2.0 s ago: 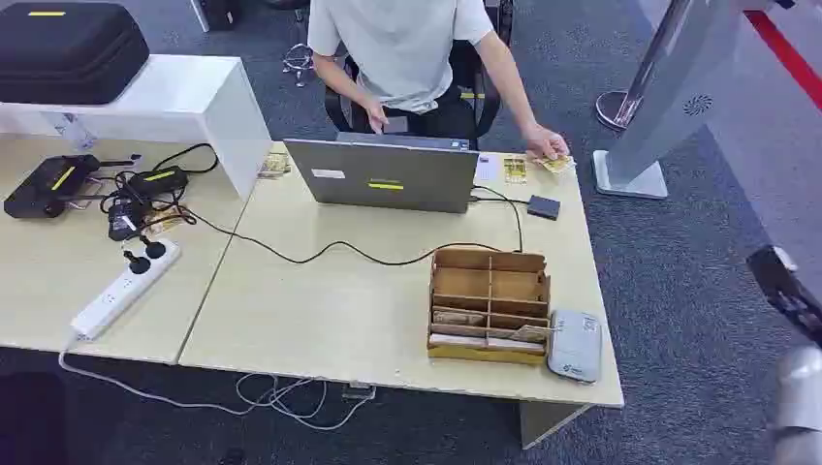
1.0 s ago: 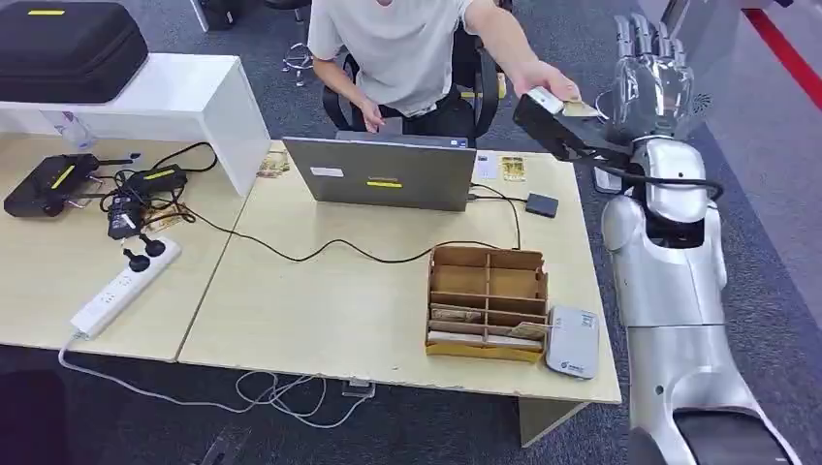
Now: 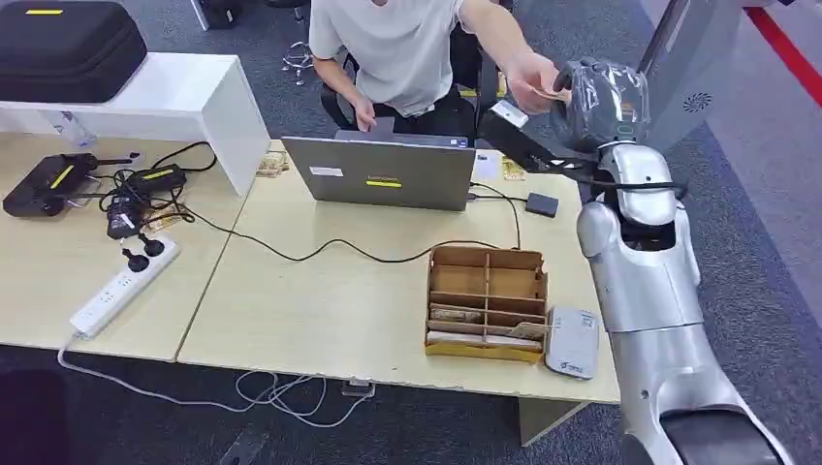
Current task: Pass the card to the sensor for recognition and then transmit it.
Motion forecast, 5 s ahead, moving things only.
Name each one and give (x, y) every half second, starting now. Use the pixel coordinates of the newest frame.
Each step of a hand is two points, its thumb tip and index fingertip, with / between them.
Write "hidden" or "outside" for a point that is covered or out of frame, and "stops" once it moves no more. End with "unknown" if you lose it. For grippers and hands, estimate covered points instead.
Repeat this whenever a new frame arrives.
yellow printed card: (556, 95) (547, 101) (553, 131) (584, 191) (601, 230) (594, 254) (588, 265) (591, 286) (588, 298) (576, 311) (566, 307)
robot hand: (559, 98)/(565, 74) (543, 105)/(554, 83) (547, 137)/(558, 116) (579, 198)/(591, 179) (598, 236)/(611, 219) (590, 260)/(602, 244) (586, 270)/(596, 254) (588, 291)/(597, 275) (584, 303)/(593, 287) (571, 315)/(581, 302) (559, 310)/(569, 297)
human hand on the right: (539, 99)/(559, 94) (534, 135)/(551, 136) (535, 160)/(550, 165) (540, 165)/(554, 170) stops

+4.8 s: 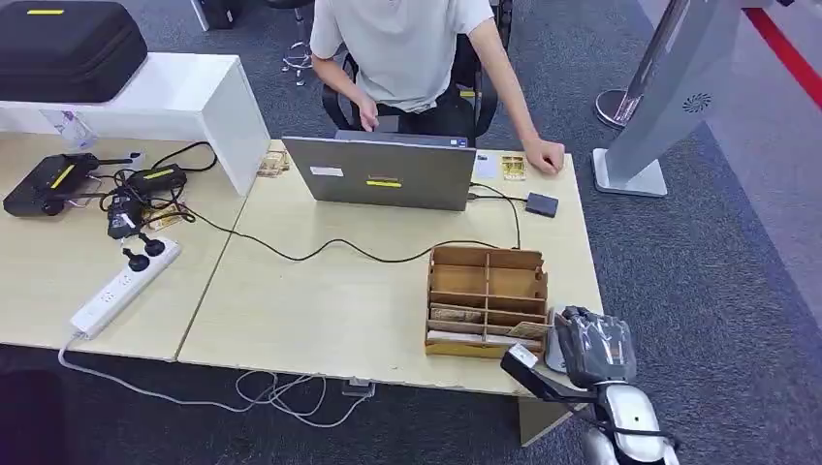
yellow printed card: (565, 320) (566, 287) (559, 145) (558, 83) (541, 110) (524, 144) (514, 158) (512, 162) stops
robot hand: (559, 322)/(569, 311) (560, 291)/(569, 276) (554, 153)/(565, 132) (554, 93)/(566, 70) (555, 119)/(570, 60) (537, 161)/(560, 65) (489, 225)/(512, 130) (489, 232)/(506, 139) (496, 252)/(500, 166) (501, 269)/(496, 188) (501, 273)/(496, 192)
human hand on the right: (538, 164)/(554, 171) (538, 164)/(554, 171) (536, 158)/(553, 164) (531, 116)/(554, 96) (526, 123)/(545, 113) (520, 141)/(534, 150) (505, 145)/(519, 158) (501, 161)/(515, 164) (502, 163)/(517, 170) (501, 166)/(518, 175) (495, 167)/(516, 176)

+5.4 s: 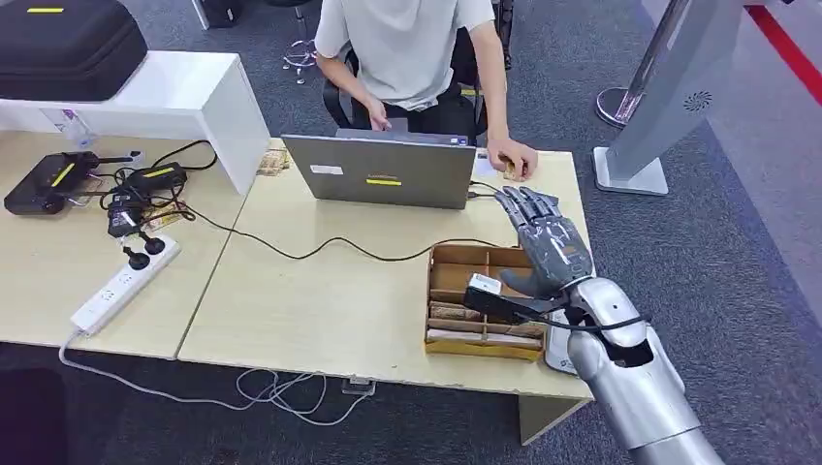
tan patterned card: (528, 331) (528, 331) (528, 331) (528, 331) (528, 331) (525, 337) (530, 340) stops
dark smartphone: (397, 126) (405, 122) (401, 119) (398, 119) (414, 126) (432, 132) (439, 127) (443, 129) (446, 131) (449, 131) (456, 125)
robot hand: (501, 274)/(496, 193) (524, 268)/(524, 188) (557, 290)/(565, 207) (554, 306)/(560, 225) (550, 317)/(554, 236) (550, 339)/(550, 254) (547, 360)/(550, 275) (546, 361)/(548, 277) (545, 363)/(545, 279) (540, 365)/(540, 283) (536, 372)/(534, 288)
human hand on the left: (389, 126)/(381, 132) (394, 123)/(388, 131) (390, 122)/(385, 131) (389, 122)/(383, 131) (406, 130)/(396, 135) (423, 130)/(412, 136) (434, 128)/(425, 135) (438, 130)/(429, 136) (442, 131)/(433, 138) (444, 130)/(436, 138) (450, 122)/(444, 134)
human hand on the right: (496, 167)/(518, 176) (498, 167)/(519, 176) (497, 167)/(518, 176) (497, 167)/(518, 176) (509, 168)/(527, 177) (516, 248)/(534, 267) (511, 245)/(524, 259) (512, 300)/(541, 312) (512, 342)/(557, 355) (508, 316)/(554, 335) (502, 198)/(518, 216)

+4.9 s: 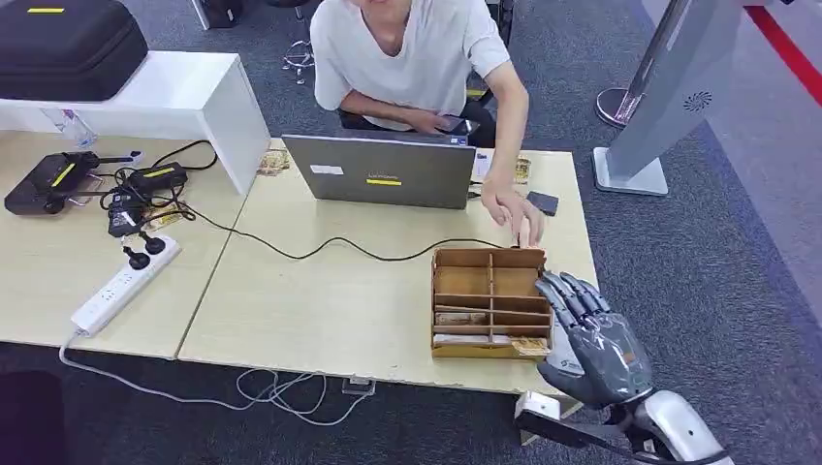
dark smartphone: (456, 126) (459, 121) (429, 121) (425, 122) (417, 130) stops
robot hand: (539, 366)/(538, 283) (521, 394)/(518, 308) (516, 399)/(511, 316) (512, 381)/(507, 302) (516, 375)/(512, 297) (521, 373)/(519, 297) (524, 373)/(524, 296) (524, 373)/(525, 297) (524, 368)/(525, 314) (524, 362)/(524, 330) (522, 336)/(519, 321)
human hand on the left: (450, 123)/(443, 135) (451, 118)/(448, 131) (425, 126)/(419, 134) (417, 128)/(410, 135) (404, 128)/(398, 135) stops
human hand on the right: (501, 222)/(516, 241) (507, 100)/(527, 113) (471, 137)/(489, 149) (461, 136)/(478, 149) (464, 137)/(485, 148) (468, 137)/(490, 148) (468, 137)/(492, 148) (467, 137)/(491, 148) (468, 137)/(491, 148) (469, 137)/(492, 148) (476, 132)/(493, 144)

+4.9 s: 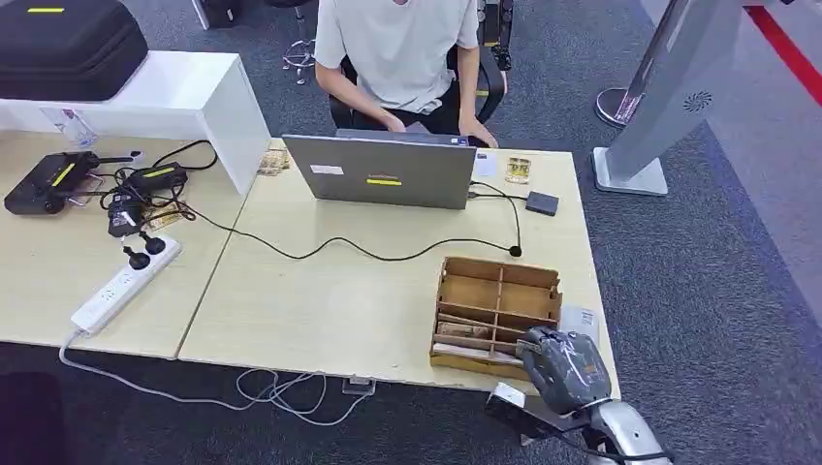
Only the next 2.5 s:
tan patterned card: (530, 356) (516, 252) (491, 127) (489, 68) hidden (521, 167)
wooden desk organizer: (496, 320) (492, 302) stops
robot hand: (524, 356)/(520, 342) (512, 256)/(512, 236) (501, 139)/(495, 105) (496, 81)/(495, 46) (499, 88)/(521, 37) (663, 136)/(684, 81)
human hand on the right: (469, 137)/(492, 148) (503, 110)/(500, 130) (485, 121)/(501, 134) (481, 66)/(497, 70) (507, 94)/(522, 99) (510, 147)/(529, 157)

